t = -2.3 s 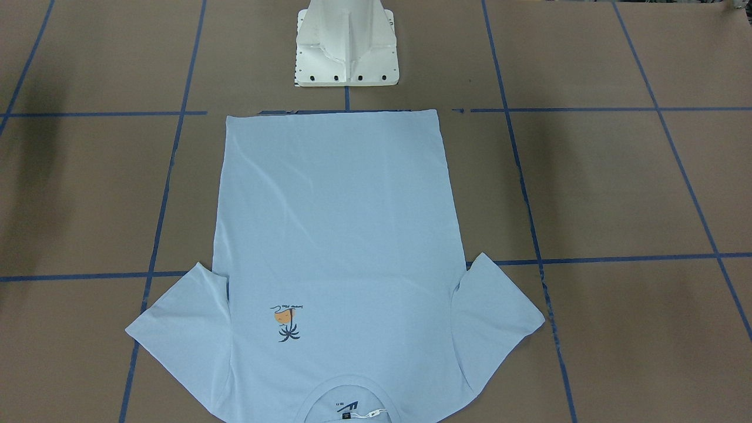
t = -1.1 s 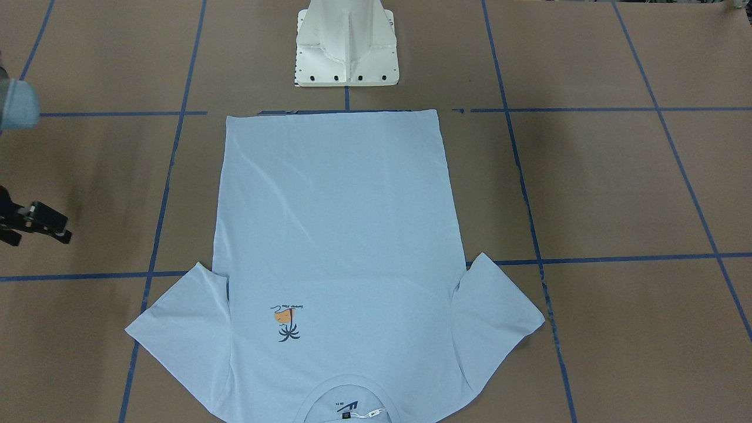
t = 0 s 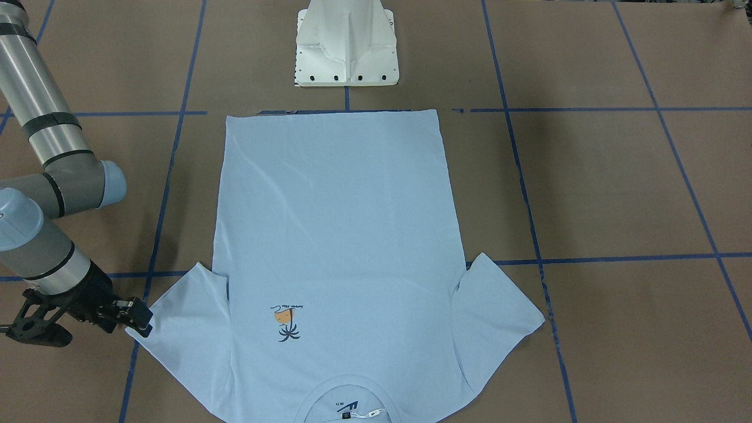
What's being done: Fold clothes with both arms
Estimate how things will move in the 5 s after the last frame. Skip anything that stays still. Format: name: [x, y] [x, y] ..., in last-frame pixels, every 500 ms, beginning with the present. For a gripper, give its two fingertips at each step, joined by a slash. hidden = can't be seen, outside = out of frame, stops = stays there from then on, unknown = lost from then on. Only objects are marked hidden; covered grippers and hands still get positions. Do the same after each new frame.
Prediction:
robot's left gripper: outside outside/[751, 149] outside/[751, 149] outside/[750, 149] [745, 189]/[704, 174] [638, 253]/[597, 245] [566, 301]/[534, 302] [549, 311]/[523, 314] [552, 314]/[528, 317] [543, 318]/[534, 319] [539, 316]/[531, 316]
robot's right gripper: [149, 333]/[115, 329] [142, 333]/[132, 332] [201, 322]/[201, 322] [269, 339]/[269, 338] [304, 330]/[278, 325] [268, 254]/[230, 255] [240, 222]/[204, 225] stops

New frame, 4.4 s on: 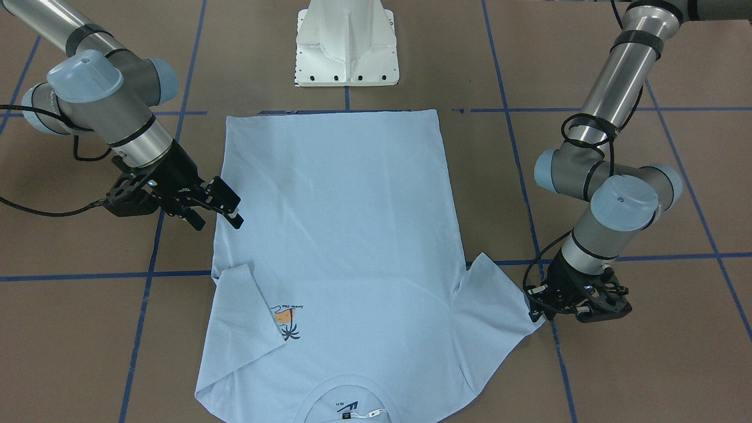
robot's left gripper: [548, 316]/[531, 318] [540, 316]/[532, 317] [533, 316]/[533, 316] [507, 307]/[506, 307] [450, 286]/[450, 286] [422, 307]/[422, 307] [404, 300]/[398, 300] [415, 241]/[385, 241] [435, 189]/[408, 186] [439, 182]/[412, 178] [441, 184]/[413, 180]
robot's right gripper: [240, 226]/[205, 228] [240, 227]/[205, 229] [240, 227]/[204, 229] [239, 227]/[204, 229] [237, 231]/[202, 232] [233, 237]/[198, 237] [232, 237]/[197, 237] [244, 216]/[211, 213] [258, 134]/[227, 129] [254, 110]/[228, 100] [238, 121]/[216, 112]

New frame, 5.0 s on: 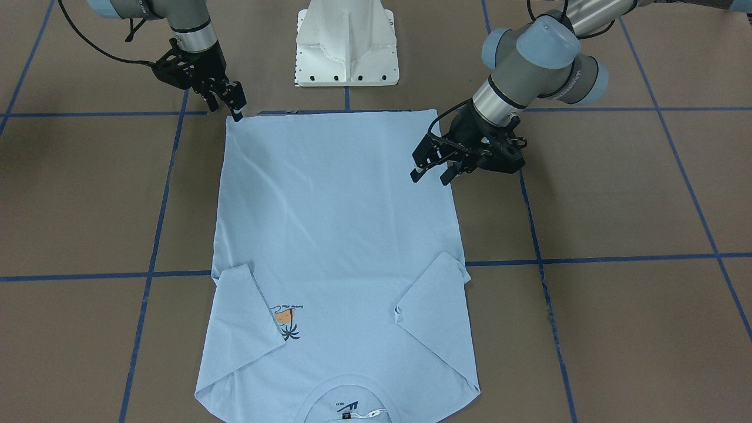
light blue T-shirt: [338, 275] [338, 275] [338, 275] [338, 275] [338, 275] [338, 275] [338, 275] [338, 275] [338, 271] [337, 260] [336, 248]
robot's left gripper: [441, 183]/[413, 180] [441, 184]/[413, 181] [441, 184]/[414, 181] [441, 184]/[414, 181] [437, 174]/[411, 174] [439, 124]/[414, 130] [445, 113]/[423, 119] [439, 111]/[428, 114] [432, 111]/[432, 111] [428, 106]/[428, 106] [429, 67]/[429, 67]
robot's right gripper: [239, 120]/[217, 111] [238, 124]/[216, 115] [247, 128]/[227, 119] [229, 124]/[227, 123] [232, 116]/[232, 116] [230, 116]/[230, 116] [230, 116]/[229, 116] [230, 117]/[229, 117] [228, 119]/[227, 118] [227, 117]/[227, 117] [225, 86]/[224, 85]

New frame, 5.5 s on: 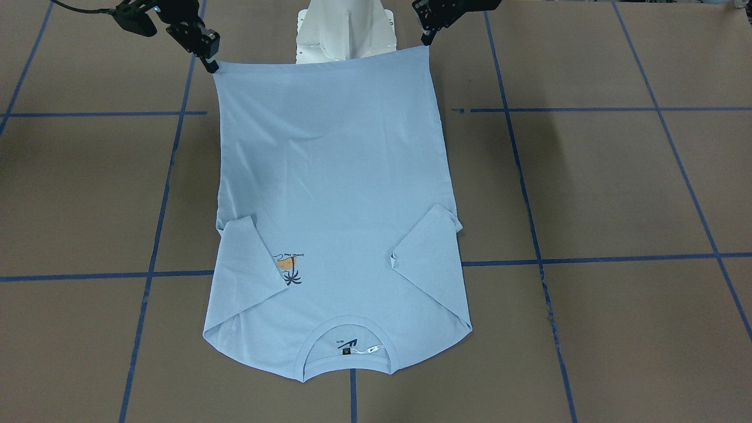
light blue T-shirt: [335, 220] [337, 240] [338, 260] [339, 278] [338, 285] [333, 291] [328, 297] stops
robot's left gripper: [424, 47]/[424, 47] [437, 128]/[437, 128] [476, 241]/[475, 241] [485, 297]/[485, 297] [481, 310]/[480, 310] [479, 313]/[478, 313] [480, 313]/[477, 313] [483, 312]/[475, 314] [484, 303]/[475, 306] [486, 297]/[477, 299] [486, 296]/[478, 298]
robot's right gripper: [215, 73]/[215, 73] [222, 151]/[222, 151] [217, 263]/[216, 263] [213, 329]/[212, 329] [210, 339]/[210, 339] [196, 349]/[195, 349] [187, 349]/[186, 349] [186, 352]/[179, 350] [185, 339]/[173, 335] [191, 263]/[176, 257] [211, 241]/[195, 235]

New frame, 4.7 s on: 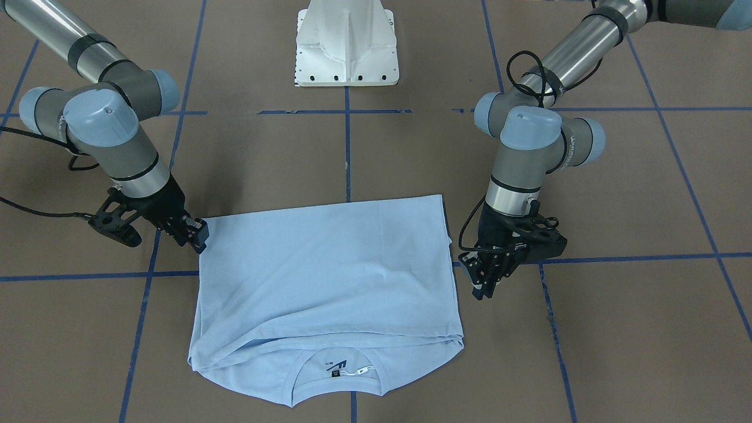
light blue T-shirt: [327, 298] [327, 298] [327, 298] [312, 282] [293, 260] [273, 238] [263, 218] [260, 201] [257, 183] stops
robot's left gripper: [486, 296]/[477, 298] [487, 296]/[478, 298] [487, 296]/[478, 298] [487, 296]/[478, 298] [486, 296]/[477, 298] [469, 279]/[461, 281] [426, 224]/[417, 225] [389, 159]/[379, 161] [388, 149]/[374, 152] [393, 167]/[379, 170] [396, 178]/[382, 181]
robot's right gripper: [201, 251]/[185, 245] [212, 239]/[196, 232] [215, 233]/[198, 226] [213, 231]/[196, 224] [205, 226]/[205, 226] [182, 169]/[181, 169] [196, 68]/[196, 68] [228, 52]/[210, 50] [222, 106]/[191, 99] [215, 135]/[185, 125] [215, 138]/[185, 128]

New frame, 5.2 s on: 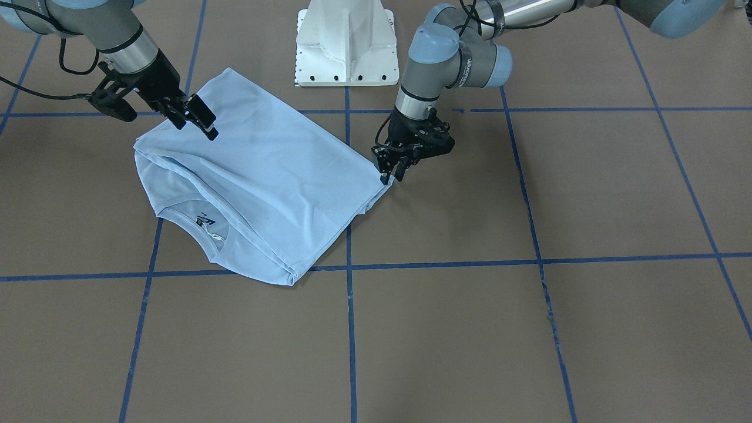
light blue T-shirt: [256, 180] [271, 188] [286, 196] [300, 204] [321, 230] [343, 259] [352, 270] stops
robot's left gripper: [397, 181]/[383, 184] [391, 186]/[388, 186] [414, 210]/[413, 210] [445, 262]/[444, 262] [464, 349]/[463, 349] [456, 372]/[455, 372] [450, 350]/[440, 352] [457, 308]/[447, 310] [450, 287]/[439, 289] stops
robot's right gripper: [215, 138]/[185, 128] [215, 138]/[185, 128] [216, 138]/[186, 129] [221, 147]/[192, 137] [224, 156]/[195, 147] [233, 169]/[203, 159] [271, 179]/[239, 168] [300, 185]/[267, 173] [304, 178]/[272, 166] stops

